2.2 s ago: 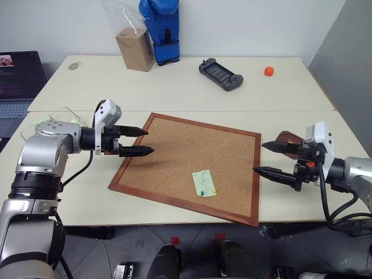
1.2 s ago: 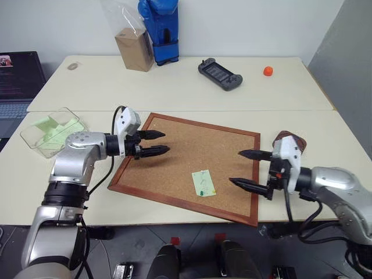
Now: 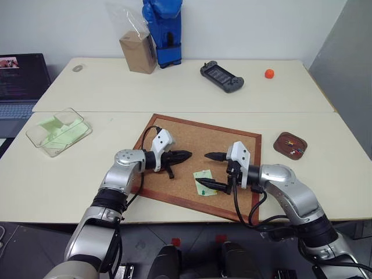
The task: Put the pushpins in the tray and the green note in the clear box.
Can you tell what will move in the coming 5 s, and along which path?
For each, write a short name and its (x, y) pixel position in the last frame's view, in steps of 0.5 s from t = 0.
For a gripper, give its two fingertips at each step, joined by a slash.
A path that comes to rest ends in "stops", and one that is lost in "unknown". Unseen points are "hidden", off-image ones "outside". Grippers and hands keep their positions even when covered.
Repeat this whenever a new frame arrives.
white pushpin: (204, 172) hidden hidden hidden hidden hidden hidden hidden hidden (284, 138) (284, 138)
right gripper: (204, 155)/(195, 179) (201, 161)/(196, 177) (197, 168)/(196, 172) (197, 164)/(197, 166) (224, 144)/(224, 147) (271, 125)/(271, 127) (291, 135)/(287, 138) (293, 128)/(277, 132) (249, 155)/(240, 170) (219, 174)/(214, 194) (211, 183)/(209, 192)

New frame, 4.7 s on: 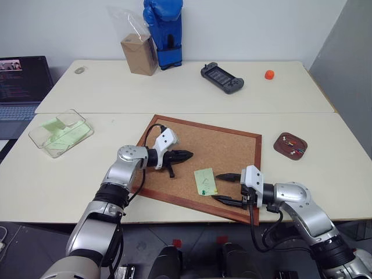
yellow pushpin: (216, 191) hidden hidden hidden hidden hidden hidden (289, 143) stops
right gripper: (215, 177)/(211, 196) (208, 187)/(208, 189) (211, 186)/(210, 189) (248, 150)/(247, 153) (287, 126)/(285, 128) (290, 136)/(288, 138) (292, 130)/(278, 133) (227, 170)/(223, 189) (207, 177)/(204, 195) (198, 181)/(196, 194) (196, 186)/(195, 191)

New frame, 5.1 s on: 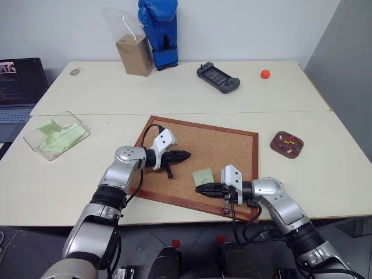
green paper note: (204, 181) (207, 163) (209, 158) (211, 155) (205, 155) (204, 152) (203, 152) (203, 154) (203, 156) (211, 152) (218, 155)
left gripper: (191, 153)/(191, 155) (192, 153)/(191, 155) (189, 145)/(191, 149) (187, 142)/(191, 146) (205, 148)/(209, 151) (205, 149)/(208, 151) (203, 153)/(205, 154) (203, 154)/(204, 156) (205, 154)/(205, 155) (214, 149)/(213, 151) (222, 152)/(221, 154)
right gripper: (195, 187)/(195, 191) (199, 171)/(199, 174) (201, 166)/(201, 169) (203, 162)/(203, 166) (196, 163)/(196, 167) (196, 161)/(196, 165) (197, 153)/(196, 156) (207, 145)/(207, 147) (232, 133)/(232, 135) (270, 127)/(270, 130) (285, 134)/(285, 136)

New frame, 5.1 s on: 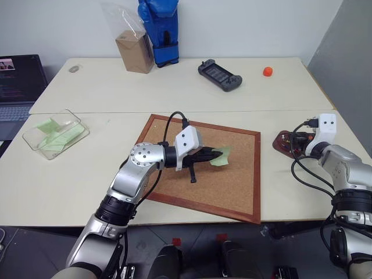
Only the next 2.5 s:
green paper note: (220, 156) (199, 139) (129, 113) (49, 115) (60, 133) (62, 133)
left gripper: (223, 152)/(223, 154) (201, 136)/(201, 138) (127, 110)/(128, 112) (40, 108)/(45, 108) (37, 112)/(53, 107) (46, 115)/(74, 109)
right gripper: (288, 135)/(288, 138) (281, 127)/(265, 136) (236, 120)/(225, 136) (206, 119)/(196, 137) (209, 121)/(198, 139) (221, 125)/(208, 139)

